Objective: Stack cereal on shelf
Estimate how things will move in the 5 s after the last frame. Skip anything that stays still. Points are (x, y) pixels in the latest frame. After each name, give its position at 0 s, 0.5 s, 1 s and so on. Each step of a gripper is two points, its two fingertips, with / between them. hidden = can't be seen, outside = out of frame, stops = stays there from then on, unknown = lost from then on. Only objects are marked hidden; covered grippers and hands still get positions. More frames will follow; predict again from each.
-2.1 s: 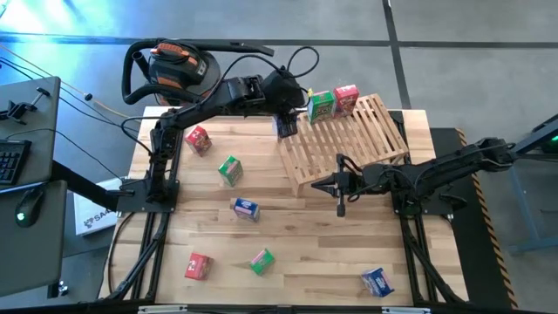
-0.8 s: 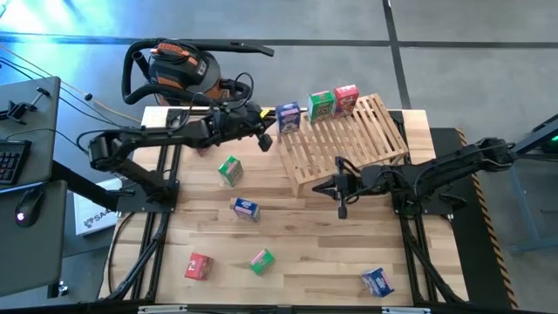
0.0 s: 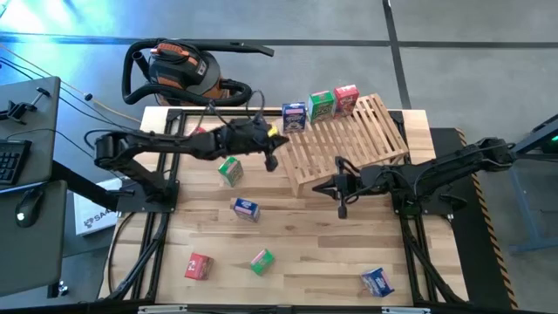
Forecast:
robot's left gripper: (290, 138)/(290, 138) (302, 128)/(302, 128) (299, 120)/(299, 120) (300, 128)/(300, 128) (271, 114)/(271, 114) (277, 110)/(277, 110) (280, 110)/(280, 110) (287, 108)/(287, 108) (282, 113)/(282, 113) (269, 121)/(269, 121) (236, 124)/(238, 125)

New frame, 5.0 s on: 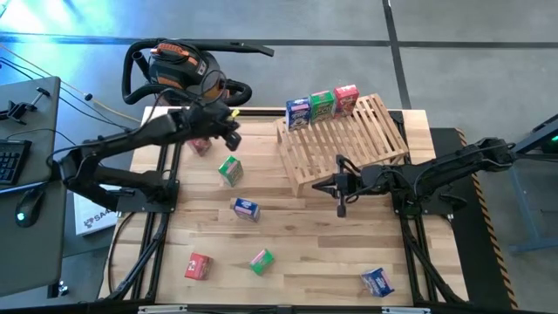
red cereal box: (198, 140) (198, 140) (198, 140) (198, 140) (198, 140) (198, 140) (197, 140) (200, 142) (224, 148) (248, 161) (274, 197)
robot's left gripper: (236, 124)/(238, 125) (206, 125)/(212, 130) (201, 125)/(207, 130) (204, 130)/(210, 135) (199, 132)/(206, 137) (189, 128)/(201, 136) (189, 133)/(200, 142) (190, 135)/(196, 140) (201, 118)/(203, 122) (241, 163)/(242, 168) (269, 199)/(270, 204)
robot's right gripper: (312, 187)/(312, 187) (311, 191)/(311, 191) (311, 191)/(311, 191) (311, 191)/(311, 191) (311, 193)/(311, 193) (311, 194)/(311, 194) (311, 194)/(311, 194) (311, 194)/(311, 194) (310, 193)/(310, 193) (320, 209)/(320, 208) (330, 225)/(330, 225)

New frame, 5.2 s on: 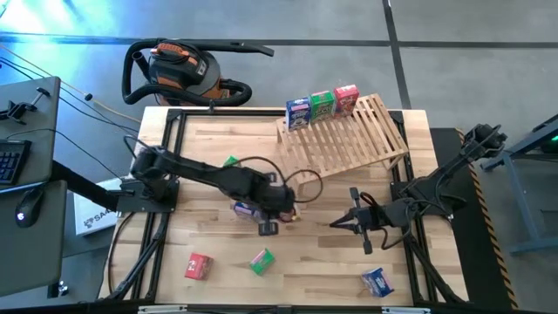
red cereal box: (284, 211) (290, 212) (288, 212) (285, 213) hidden hidden hidden hidden hidden hidden (348, 110)
robot's left gripper: (278, 206)/(278, 211) (283, 208)/(283, 214) (282, 201)/(283, 214) (272, 198)/(272, 205) (255, 175)/(255, 177) (250, 157)/(250, 159) (250, 158)/(250, 159) (250, 158)/(250, 159) (250, 158)/(250, 160) (248, 152)/(248, 152) (246, 146)/(246, 146)
robot's right gripper: (330, 226)/(330, 226) (330, 226)/(330, 226) (330, 226)/(329, 219) (321, 226)/(320, 207) (298, 220)/(299, 203) (288, 219)/(289, 202) (288, 218)/(290, 204) (291, 221)/(291, 212) (297, 199)/(295, 189) (334, 150)/(333, 140) (351, 122)/(351, 113)

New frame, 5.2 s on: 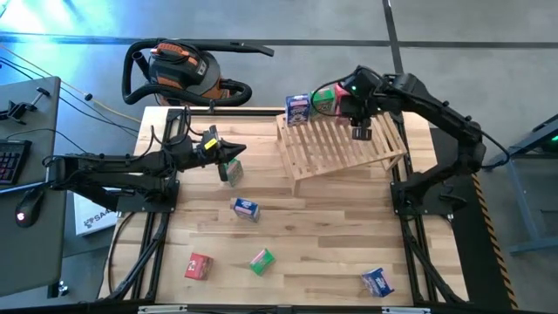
robot's left gripper: (246, 147)/(246, 147) (246, 147)/(246, 147) (246, 146)/(246, 146) (246, 146)/(246, 146) (246, 147)/(246, 147) (246, 147)/(246, 147) (246, 147)/(246, 147) (247, 152)/(247, 153) (246, 158)/(248, 165) (250, 162)/(251, 166) (256, 165)/(257, 166)
robot's right gripper: (350, 120)/(351, 111) (352, 117)/(353, 105) (352, 105)/(355, 92) (369, 117)/(372, 113) (364, 112)/(365, 111) (366, 108)/(367, 107) (352, 127)/(352, 127) (323, 166)/(323, 166) (319, 181)/(319, 181) (296, 231)/(293, 219) (273, 269)/(267, 251)

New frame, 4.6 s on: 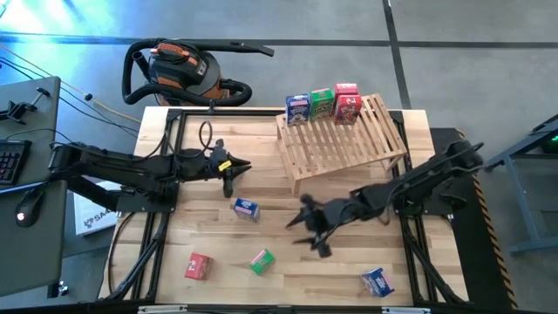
green cereal box: (262, 262) (262, 262) (262, 262) (262, 262) (262, 263) (265, 263) (295, 211) (318, 164) (320, 146) (322, 127) (324, 116)
robot's left gripper: (251, 164)/(252, 166) (257, 164)/(257, 166) (257, 165)/(257, 166) (257, 165)/(257, 166) (257, 166)/(257, 167) (257, 166)/(257, 167) (257, 163)/(257, 164) (256, 157)/(257, 158) stops
robot's right gripper: (292, 244)/(287, 229) (271, 269)/(264, 252) (269, 264)/(263, 248) (268, 266)/(261, 249) (269, 269)/(262, 255) (268, 267)/(264, 259) (296, 224)/(292, 214) (329, 146)/(329, 137) (326, 128)/(326, 120) (323, 124)/(325, 113) (321, 114)/(324, 100)

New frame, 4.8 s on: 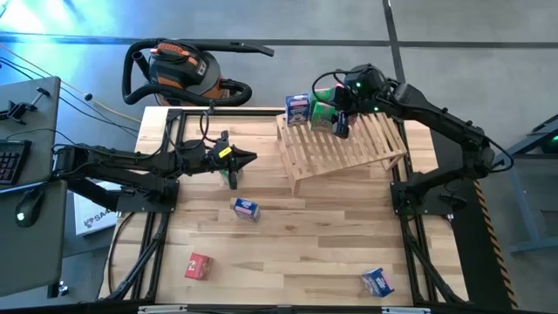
robot's right gripper: (321, 117)/(324, 104) (326, 111)/(329, 97) (333, 128)/(333, 128) (322, 138)/(322, 138) (329, 126)/(329, 126) (330, 122)/(330, 122) (322, 144)/(322, 144) (314, 182)/(314, 182) (330, 214)/(331, 210) (355, 258)/(365, 246) (371, 288)/(385, 280)

